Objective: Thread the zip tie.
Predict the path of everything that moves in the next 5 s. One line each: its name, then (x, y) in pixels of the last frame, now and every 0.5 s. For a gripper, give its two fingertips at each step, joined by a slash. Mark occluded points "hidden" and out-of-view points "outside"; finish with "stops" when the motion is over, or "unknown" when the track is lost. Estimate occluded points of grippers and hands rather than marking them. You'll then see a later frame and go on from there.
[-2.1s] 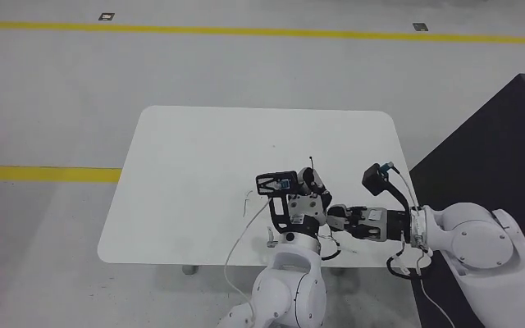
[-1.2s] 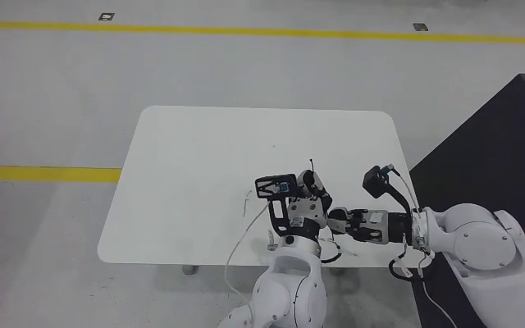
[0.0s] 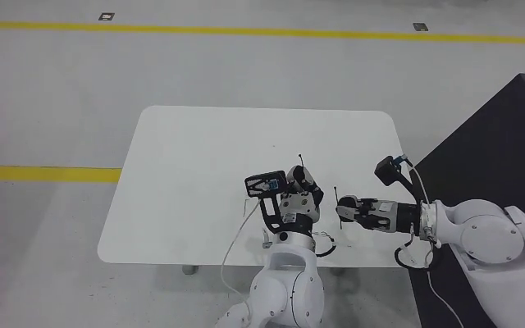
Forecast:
robot's left gripper: (304, 168)/(305, 168) (304, 168)/(305, 168) (304, 168)/(305, 168) (302, 176)/(303, 176) (290, 211)/(291, 211) (286, 218)/(286, 218) (281, 219)/(292, 219) (267, 217)/(315, 215) (257, 218)/(304, 214) (272, 218)/(300, 218) (278, 212)/(303, 209)

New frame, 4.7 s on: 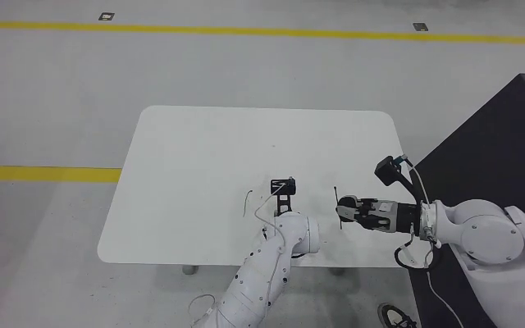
robot's left gripper: (276, 219)/(301, 218) (276, 213)/(305, 209) (275, 216)/(298, 214) (273, 218)/(294, 218) (276, 220)/(294, 220) (280, 220)/(295, 220) (283, 226)/(300, 226) (280, 219)/(298, 219) (280, 219)/(298, 219) (286, 220)/(286, 220) (297, 215)/(297, 215)

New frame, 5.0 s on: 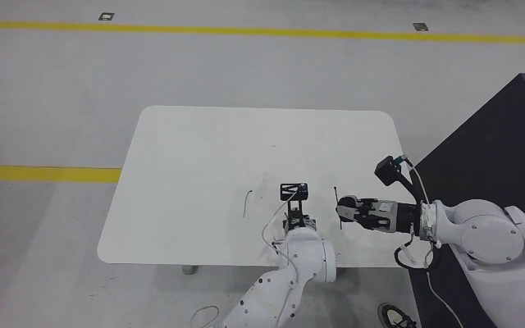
robot's left gripper: (297, 215)/(297, 215) (279, 214)/(302, 211) (266, 217)/(313, 209) (273, 215)/(309, 208) (276, 217)/(304, 212) (278, 217)/(300, 213) (279, 221)/(300, 218) (284, 221)/(292, 220) (287, 216)/(287, 216) (286, 214)/(296, 212) (279, 215)/(293, 212)

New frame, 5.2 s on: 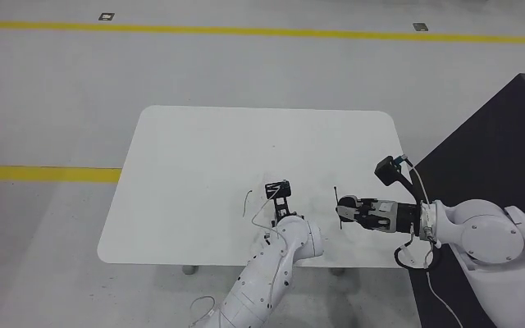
robot's left gripper: (279, 218)/(292, 215) (281, 221)/(293, 219) (281, 219)/(296, 217) (282, 221)/(292, 220) (285, 220)/(286, 219) (284, 210)/(285, 210) (267, 210)/(268, 210) (254, 184)/(255, 184) (252, 182)/(252, 182) (231, 184)/(231, 184) (236, 189)/(237, 189)

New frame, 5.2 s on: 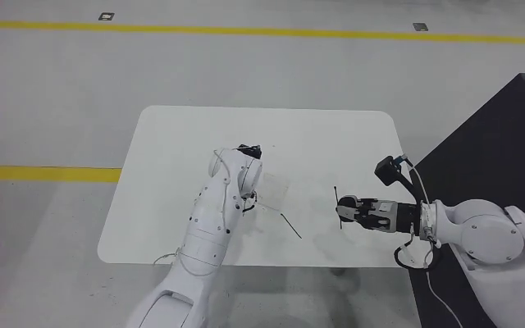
straight black zip tie: (338, 207) (338, 207) (338, 207) (338, 207) (338, 207) (338, 207) (338, 208) (339, 219) (340, 231) (335, 235) (326, 241)
bent black zip tie: (246, 203) hidden hidden hidden hidden (245, 203) hidden (266, 194) (281, 199) (287, 199) (295, 197)
robot's left gripper: (242, 195)/(242, 195) (240, 194)/(255, 201) (245, 195)/(252, 198) (244, 196)/(251, 198) (246, 198)/(247, 198) (246, 189)/(246, 189) (250, 180)/(251, 180) (271, 187)/(271, 187) (284, 193)/(284, 193) (284, 193)/(284, 193) (298, 193)/(298, 193)
robot's right gripper: (334, 210)/(334, 210) (334, 210)/(334, 210) (334, 210)/(334, 210) (334, 210)/(334, 210) (334, 210)/(334, 210) (334, 210)/(334, 210) (334, 210)/(334, 210) (329, 229)/(329, 229) (336, 233)/(336, 233) (336, 234)/(336, 233) (327, 249)/(327, 249)

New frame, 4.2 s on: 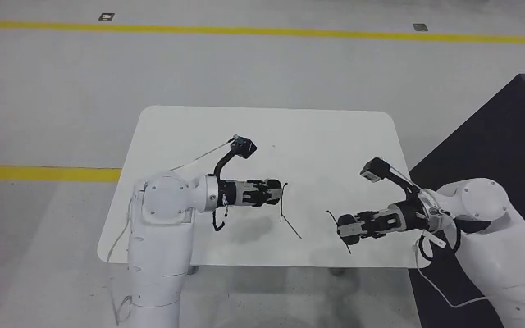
straight black zip tie: (340, 231) (331, 237) (322, 243) (316, 247) (320, 244) (317, 244) stops
bent black zip tie: (282, 201) (290, 198) (298, 196) (304, 194) (303, 199) stops
robot's left gripper: (284, 193)/(284, 193) (284, 193)/(284, 193) (312, 196)/(312, 197) (304, 185)/(304, 185) (304, 189)/(304, 190) stops
robot's right gripper: (336, 234)/(336, 233) (336, 234)/(336, 233) (321, 248)/(321, 248) (314, 249)/(314, 249) (317, 247)/(317, 247) (317, 247)/(317, 247) (312, 248)/(312, 248) stops

